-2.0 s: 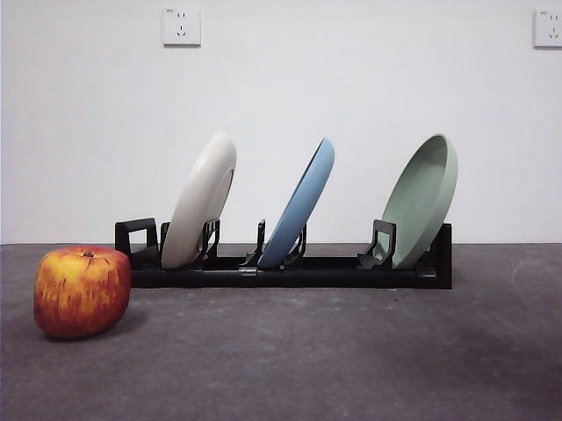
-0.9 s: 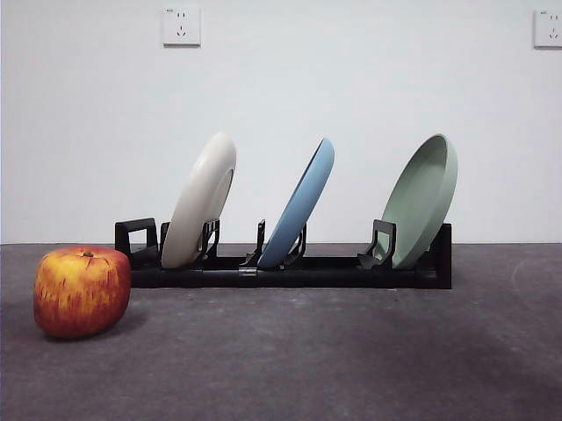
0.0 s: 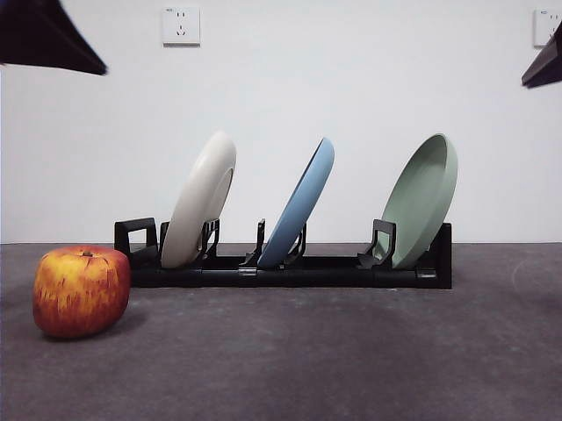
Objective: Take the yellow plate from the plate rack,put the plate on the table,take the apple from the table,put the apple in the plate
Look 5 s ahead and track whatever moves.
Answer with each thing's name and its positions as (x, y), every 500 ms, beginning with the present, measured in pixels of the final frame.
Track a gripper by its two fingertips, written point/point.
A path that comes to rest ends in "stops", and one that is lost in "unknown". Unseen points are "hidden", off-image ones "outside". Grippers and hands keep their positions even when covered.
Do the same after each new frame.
pale cream plate: (199, 201) (199, 201) (199, 201) (203, 157) (200, 75) (305, 108) (321, 247) (312, 318) stops
left gripper: (107, 69)/(104, 74) (206, 84)/(180, 107) (218, 142)/(201, 153) (238, 107)/(228, 108) outside (410, 88)/(402, 82) (382, 262)/(377, 249) (370, 318)/(340, 284) outside outside outside
right gripper: (522, 80)/(524, 86) (509, 81)/(544, 111) (509, 81)/(544, 111) (510, 81)/(544, 111) (511, 82)/(544, 111) (519, 71)/(555, 96) (521, 58)/(557, 83) (513, 46)/(548, 76) (515, 58)/(528, 69) (375, 68)/(379, 70) (128, 80)/(208, 116)

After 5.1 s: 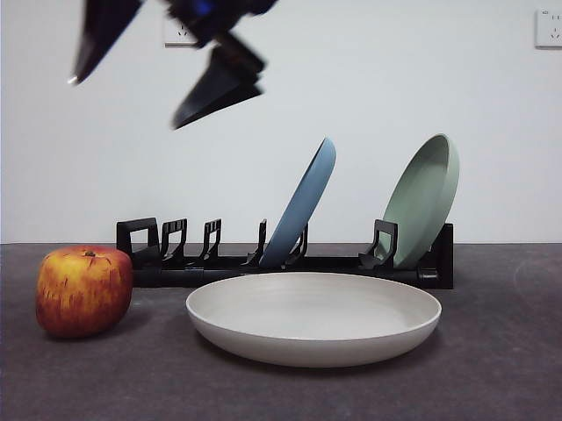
red and yellow apple: (83, 291) (83, 291) (85, 280) (246, 116) (308, 163) (310, 271) (313, 286) stops
right gripper: (75, 82)/(174, 127) (21, 246)/(132, 241) (30, 298)/(124, 276) (205, 134)/(280, 128) (268, 180)/(342, 171) (267, 292)/(343, 272) (267, 308)/(350, 288) (263, 267)/(357, 256) (278, 103)/(357, 120) outside outside

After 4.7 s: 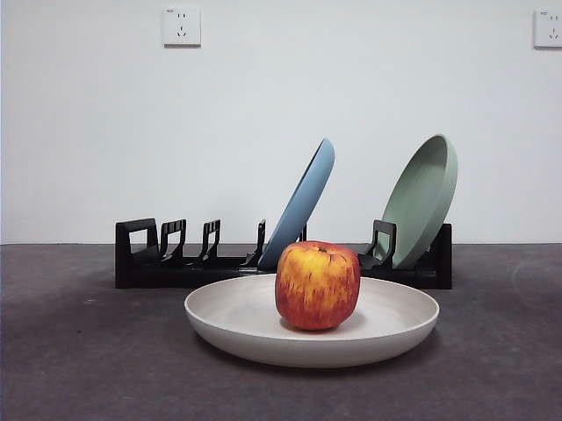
left gripper: outside (63, 36)/(59, 46) (50, 62)/(45, 72) (30, 67)/(24, 76) outside outside outside outside outside outside outside
right gripper: outside (489, 70)/(493, 81) (488, 69)/(492, 79) (487, 68)/(492, 78) (487, 68)/(492, 78) (487, 68)/(492, 78) (487, 68)/(492, 78) (487, 68)/(492, 78) (487, 68)/(492, 78) (513, 44)/(518, 53) outside

